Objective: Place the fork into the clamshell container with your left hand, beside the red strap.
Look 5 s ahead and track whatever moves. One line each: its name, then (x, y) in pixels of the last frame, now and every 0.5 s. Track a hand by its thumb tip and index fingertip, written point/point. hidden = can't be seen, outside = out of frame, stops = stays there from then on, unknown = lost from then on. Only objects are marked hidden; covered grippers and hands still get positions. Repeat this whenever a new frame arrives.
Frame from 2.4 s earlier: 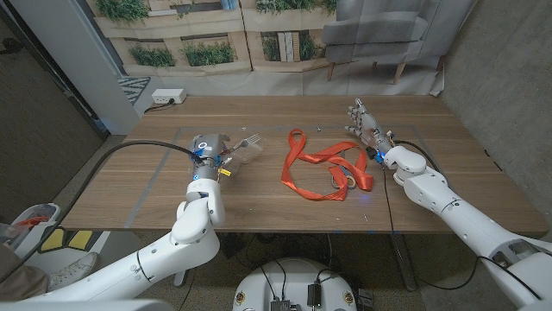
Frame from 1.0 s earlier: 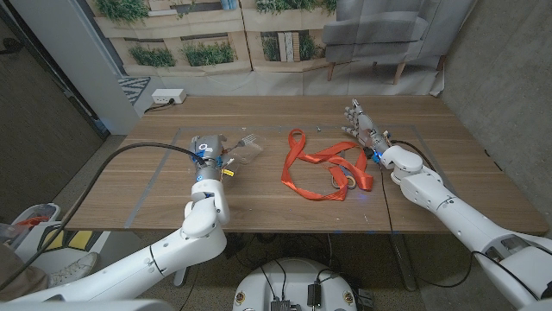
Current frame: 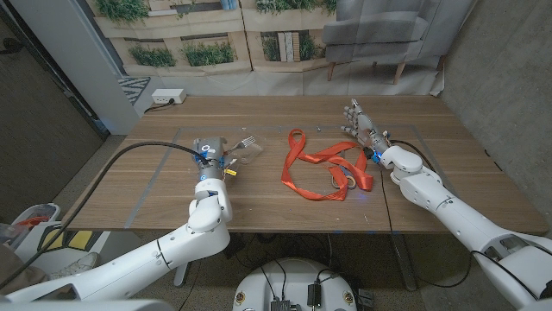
metal fork: (234, 149) (235, 151) (236, 153) (236, 154) (236, 155) (230, 154) (220, 157) hidden hidden hidden hidden
left robot hand: (229, 155)/(226, 143) (230, 156)/(227, 144) (231, 156)/(227, 146) (232, 157)/(228, 147) (233, 159)/(228, 148) (234, 160)/(228, 148) (235, 160)/(227, 148) (236, 159)/(227, 147) (237, 157)/(227, 146) (238, 153)/(227, 143) (239, 149)/(228, 140)

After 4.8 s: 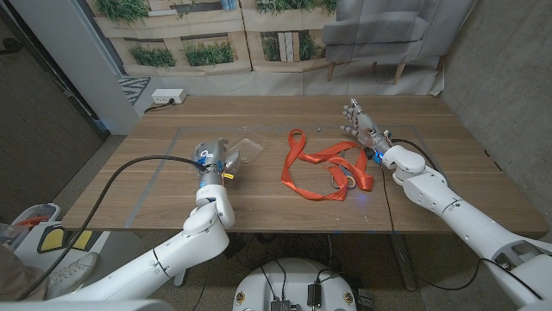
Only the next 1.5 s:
left robot hand: (238, 151)/(227, 142) (241, 145)/(229, 138) (245, 138)/(232, 134) (248, 131)/(235, 130)

